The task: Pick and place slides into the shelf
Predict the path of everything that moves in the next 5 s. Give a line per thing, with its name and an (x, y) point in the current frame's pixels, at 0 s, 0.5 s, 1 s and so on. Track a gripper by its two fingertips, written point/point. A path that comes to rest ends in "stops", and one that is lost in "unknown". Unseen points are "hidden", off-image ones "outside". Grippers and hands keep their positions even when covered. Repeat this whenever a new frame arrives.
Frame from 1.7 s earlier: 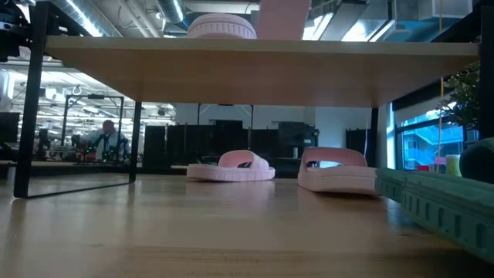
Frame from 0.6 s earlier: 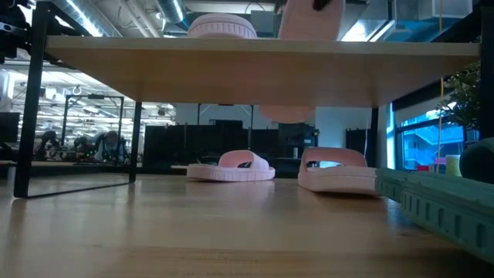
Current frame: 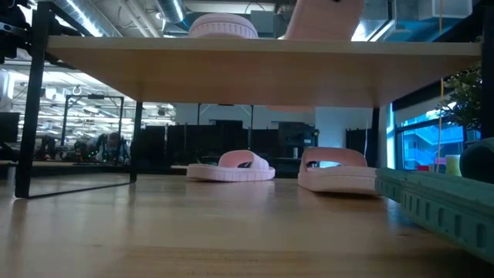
pink slide sandal: (315, 40) (330, 42) (333, 41) (338, 38) (342, 40) (339, 40) (314, 35) (304, 34) (299, 35) stops
right gripper: (337, 2)/(330, 8) (334, 27)/(329, 32) (333, 34)/(329, 38) (338, 32)/(334, 36) (342, 33)/(337, 38) (339, 33)/(334, 37) (316, 30)/(310, 35) (308, 31)/(300, 34) (305, 32)/(296, 35) (305, 33)/(291, 35) (313, 38)/(286, 38)

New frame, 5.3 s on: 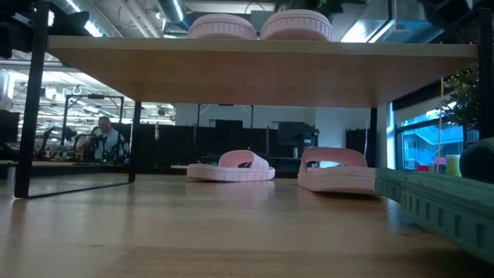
right gripper: (313, 45)/(284, 45) (318, 94)/(287, 94) (309, 112)/(283, 110) (312, 130)/(288, 127) (331, 148)/(306, 148) (328, 151)/(302, 151) (326, 156)/(301, 156) (325, 161)/(303, 161) (326, 163)/(305, 163) (327, 163)/(306, 163) (325, 157)/(304, 158)

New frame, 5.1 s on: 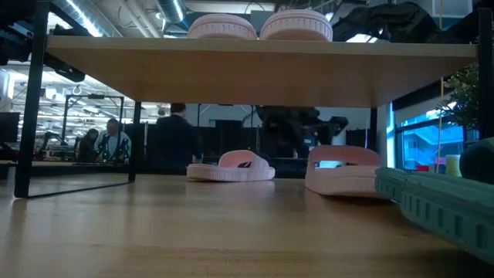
left gripper: outside outside outside outside outside outside (152, 27)/(147, 41) (166, 32)/(159, 46) (189, 51)/(179, 60) (209, 74)/(195, 80) (227, 97)/(208, 102)
right gripper: (324, 155)/(304, 157) (309, 97)/(284, 97) (288, 62)/(264, 62) (276, 49)/(252, 49) (271, 43)/(248, 43) (271, 42)/(248, 42) (269, 41)/(245, 41) (282, 40)/(259, 40) (312, 45)/(290, 45) (319, 50)/(298, 50) (321, 56)/(301, 56)

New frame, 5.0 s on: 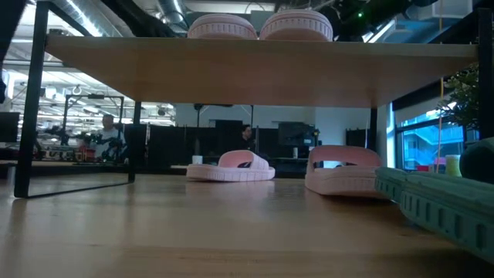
left gripper: (227, 97)/(208, 102) (239, 120)/(218, 126) (245, 123)/(221, 134) (256, 124)/(224, 143) (253, 139)/(223, 152) (243, 146)/(221, 154) (233, 137)/(220, 151) (241, 152)/(224, 156) (239, 155)/(227, 160) (247, 153)/(232, 161) (250, 153)/(237, 161)

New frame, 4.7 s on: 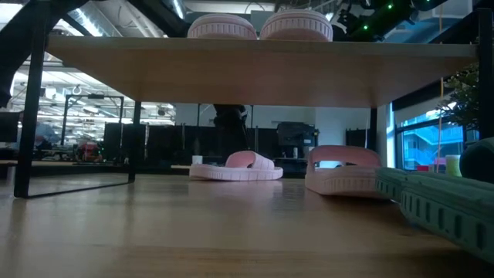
pink slide sandal: (237, 168) (238, 168) (242, 168) (243, 167) (254, 144) hidden hidden hidden hidden hidden hidden
left gripper: (249, 152)/(234, 161) (250, 154)/(239, 161) (251, 159)/(244, 163) (255, 156)/(249, 161) (257, 132)/(250, 137) (253, 86)/(246, 90) (253, 51)/(246, 54) (259, 45)/(252, 48) (259, 43)/(252, 46) (260, 40)/(253, 43) (262, 37)/(254, 40)
right gripper: (326, 60)/(306, 60) (326, 60)/(306, 60) (326, 60)/(306, 60) (326, 60)/(306, 60) (326, 60)/(306, 60) (324, 56)/(305, 56) (316, 53)/(298, 53) (298, 48)/(283, 51) (286, 45)/(273, 49) (282, 44)/(273, 49) (278, 44)/(272, 48)

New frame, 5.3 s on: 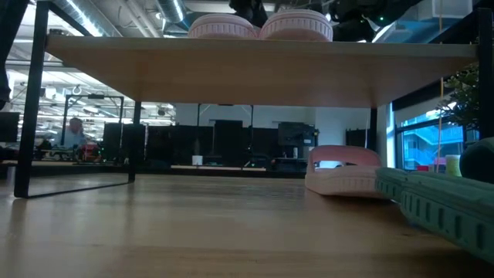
pink slide sandal: (347, 173) (347, 173) (347, 173) (347, 173) (347, 173) (347, 173) (349, 173) (354, 173) (360, 173) stops
pink slide sandal: (259, 50) (259, 51) (258, 53) (255, 70) (260, 107) (277, 140) (285, 152) (287, 156) (289, 159) (292, 161) (293, 164)
left gripper: (262, 36)/(255, 39) (265, 35)/(252, 38) (264, 31)/(246, 35) (246, 18)/(228, 26) (224, 8)/(208, 18) (219, 15)/(205, 23) stops
right gripper: (276, 43)/(272, 48) (276, 43)/(272, 48) (276, 44)/(272, 48) (274, 56)/(270, 61) (278, 86)/(273, 92) (290, 116)/(286, 123) (292, 126)/(289, 133) (294, 133)/(291, 140) (296, 140)/(293, 148) (300, 147)/(296, 154) (301, 152)/(296, 158)

